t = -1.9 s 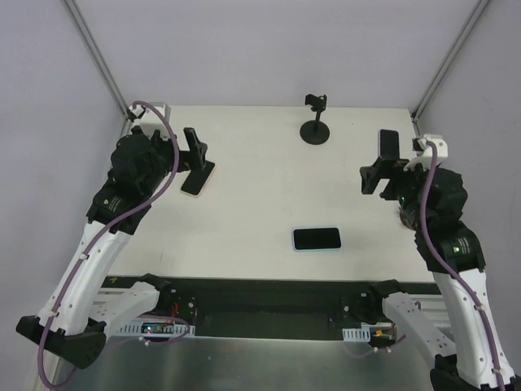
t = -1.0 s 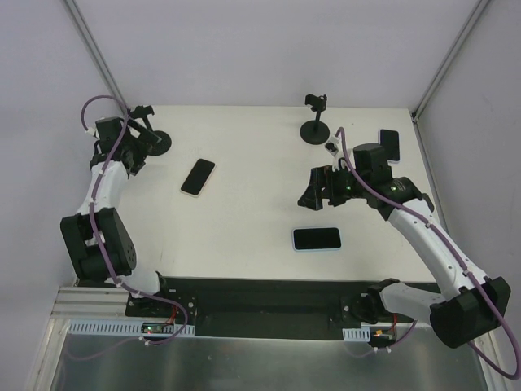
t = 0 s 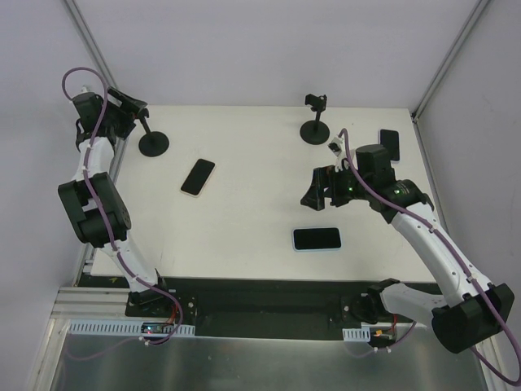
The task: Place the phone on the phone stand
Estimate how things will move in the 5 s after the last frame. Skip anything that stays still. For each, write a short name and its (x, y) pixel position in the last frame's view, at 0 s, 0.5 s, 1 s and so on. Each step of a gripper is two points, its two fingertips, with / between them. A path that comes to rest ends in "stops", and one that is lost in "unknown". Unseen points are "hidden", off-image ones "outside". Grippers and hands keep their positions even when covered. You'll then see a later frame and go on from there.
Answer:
black round-base phone stand: (149, 134) (148, 134) (148, 133) (156, 134) (187, 140) (220, 170) (241, 189) (240, 190) (240, 190) (243, 185) (262, 176)
robot's left gripper: (135, 121)/(144, 102) (138, 119)/(141, 101) (141, 114)/(140, 104) (145, 114)/(145, 108) (190, 119)/(191, 113) (240, 169)/(244, 163) (244, 176)/(253, 156) (197, 167)/(214, 153) (213, 175)/(226, 166) (219, 173)/(230, 165) (224, 172)/(235, 162)
robot's right gripper: (302, 201)/(323, 194) (304, 200)/(326, 193) (307, 201)/(330, 195) (308, 202)/(331, 195) (306, 203)/(328, 198) (301, 206)/(325, 203) (296, 209)/(319, 205) (249, 191)/(268, 192) (228, 180)/(239, 187) (236, 174)/(240, 177) (257, 165)/(261, 167)

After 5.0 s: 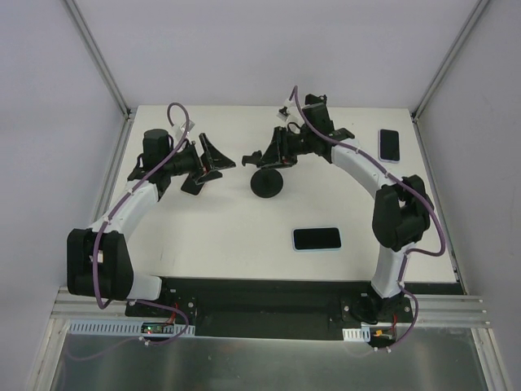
black phone with cream case: (198, 177) (198, 177) (198, 177) (198, 177) (198, 177) (205, 188) (226, 217) (253, 237) (260, 242) (264, 235) (273, 235)
robot's left gripper: (223, 172)/(234, 162) (210, 175)/(224, 160) (191, 163)/(212, 152) (190, 173)/(215, 171) (186, 179)/(210, 181) (193, 184)/(207, 185) (213, 226)/(230, 223) (245, 242)/(262, 244) (251, 244)/(269, 249) (255, 238)/(272, 243) (264, 218)/(276, 228)
robot's right gripper: (258, 166)/(262, 168) (268, 162)/(271, 164) (269, 163)/(284, 169) (289, 209)/(307, 207) (295, 241)/(313, 234) (306, 242)/(327, 236) (301, 235)/(323, 233) (281, 221)/(301, 224) (266, 226)/(281, 232) (269, 226)/(270, 226) (280, 221)/(280, 220)

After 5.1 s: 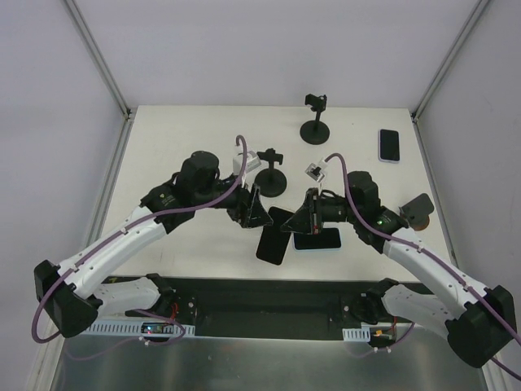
black phone with cream case: (275, 235) (278, 243) (278, 229) (281, 230) (274, 226) (250, 199) (210, 176) (209, 178) (209, 180) (212, 181) (230, 192)
robot's left gripper: (265, 210)/(274, 221) (280, 240)/(281, 241) (280, 226)/(280, 227) (285, 226)/(285, 231) (290, 226)/(290, 228) (259, 192)/(260, 193) (210, 165)/(212, 165) (209, 168)/(211, 169) (210, 169)/(212, 170) (213, 170)/(215, 171) (229, 178)/(231, 180)
robot's right gripper: (281, 227)/(281, 226) (283, 233)/(283, 232) (276, 251)/(277, 240) (276, 249)/(276, 248) (278, 254)/(278, 253) (279, 234)/(294, 218) (275, 167)/(304, 162) (275, 169)/(287, 168) (276, 165)/(284, 165) (280, 160)/(287, 159) (277, 159)/(278, 159)

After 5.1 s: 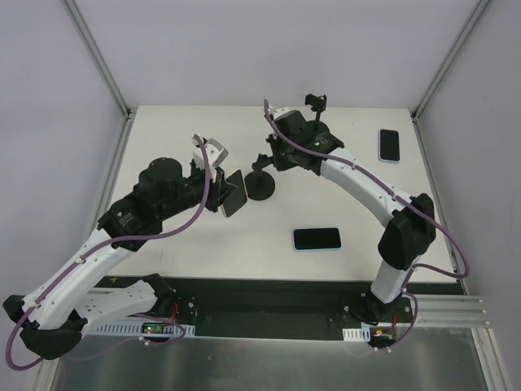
black round-base phone stand: (261, 177) (258, 199) (255, 209) (253, 212) (253, 210) (253, 210) (256, 207) (264, 204) (276, 202) (283, 202) (280, 194)
black phone with cream case: (233, 194) (262, 201) (280, 194) (277, 195) (271, 196) (264, 197) (261, 196) (265, 194) (274, 190) hidden hidden
robot's left gripper: (236, 183)/(238, 185) (276, 193)/(277, 195) (289, 187)/(289, 189) (281, 189)/(281, 191) (276, 189)/(276, 191) (272, 190)/(272, 192) (253, 182)/(255, 184) (266, 179)/(268, 181) (278, 177)/(280, 179) (288, 173)/(291, 175) (280, 157)/(283, 158)
robot's right gripper: (276, 163)/(277, 163) (271, 185)/(272, 185) (268, 191)/(269, 190) (268, 191)/(269, 191) (268, 190)/(269, 190) (269, 189)/(269, 189) (271, 187)/(272, 187) (283, 186)/(284, 186) (295, 187)/(296, 187) (306, 184)/(306, 184) (279, 205)/(293, 203)

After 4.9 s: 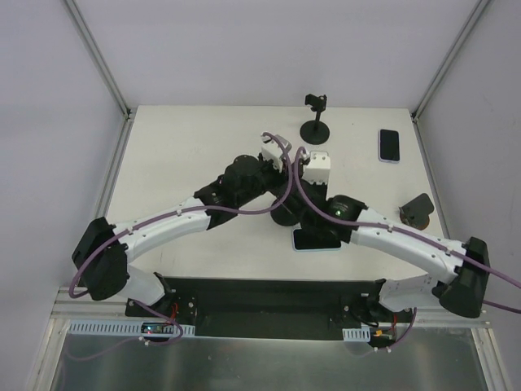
black round-base phone stand: (287, 201) (255, 177) (256, 200) (261, 204) (262, 207) (260, 204) (249, 189) (233, 159) stops
black phone with cream case: hidden (261, 160) (260, 190) (263, 200) (262, 198) (260, 194) (252, 174) (231, 140) stops
robot's left gripper: (289, 171)/(292, 173) (262, 153)/(264, 154) (264, 189)/(265, 191) (268, 197)/(269, 200) (268, 194)/(268, 196) (268, 193)/(268, 196) (255, 168)/(256, 170) (234, 132)/(235, 134) (240, 133)/(241, 134) (235, 122)/(241, 141) (219, 107)/(243, 122)
robot's right gripper: (300, 191)/(310, 191) (290, 196)/(308, 193) (278, 202)/(289, 187) (265, 212)/(268, 194) (264, 199)/(264, 196) (263, 208)/(270, 185) (288, 215)/(306, 195) (295, 225)/(314, 207) (298, 228)/(317, 211) (297, 228)/(316, 212) (311, 171)/(334, 178)

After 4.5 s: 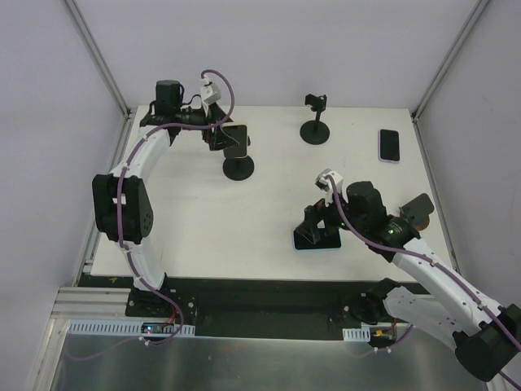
black round-base phone stand: (315, 122) (315, 122) (315, 122) (315, 122) (307, 138) (284, 182) (272, 206) (271, 207) (269, 206) (267, 205) (265, 205)
robot's left gripper: (234, 120)/(240, 140) (222, 111)/(246, 125) (247, 160)/(264, 185) (257, 176)/(270, 207) (248, 170)/(265, 199) (240, 166)/(260, 191) (239, 164)/(260, 189) (239, 165)/(260, 189) stops
robot's right gripper: (297, 228)/(316, 212) (314, 167)/(336, 176) (319, 105)/(337, 115) (312, 108)/(327, 109) (317, 107)/(322, 106) (286, 171)/(289, 167) (271, 210)/(280, 194) (268, 201)/(283, 194) (267, 190)/(273, 194) (267, 190)/(269, 194) (270, 186)/(274, 198)

